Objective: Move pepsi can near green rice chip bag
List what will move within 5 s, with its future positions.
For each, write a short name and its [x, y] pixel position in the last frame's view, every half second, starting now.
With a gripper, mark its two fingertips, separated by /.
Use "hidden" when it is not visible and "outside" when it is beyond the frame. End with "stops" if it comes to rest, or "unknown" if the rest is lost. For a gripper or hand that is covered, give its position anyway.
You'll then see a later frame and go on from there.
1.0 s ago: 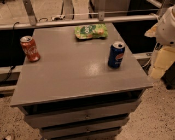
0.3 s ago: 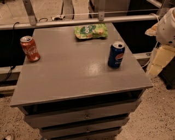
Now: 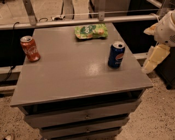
blue pepsi can: [116, 55] [116, 55] [116, 55] [116, 55] [115, 55] [115, 54] [117, 51] [116, 48] [112, 44] [108, 38] [104, 34]
robot gripper: [144, 71]/[144, 32] [137, 68]/[140, 34] [126, 67]/[133, 38] [119, 64]/[126, 40] [113, 61]/[120, 43] [109, 58]/[117, 44] [110, 55]/[118, 41] [109, 52]/[117, 37] [106, 48]/[114, 33] [102, 41]/[110, 28] [98, 36]/[106, 26]

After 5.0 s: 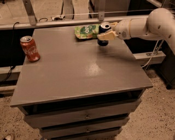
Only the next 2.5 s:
blue pepsi can: [104, 34] [105, 33] [107, 31] stops
robot gripper: [98, 36]/[106, 26] [99, 35]/[107, 25] [101, 33]/[109, 24] [101, 36]/[111, 24] [100, 39]/[114, 23] [100, 41]/[116, 22]

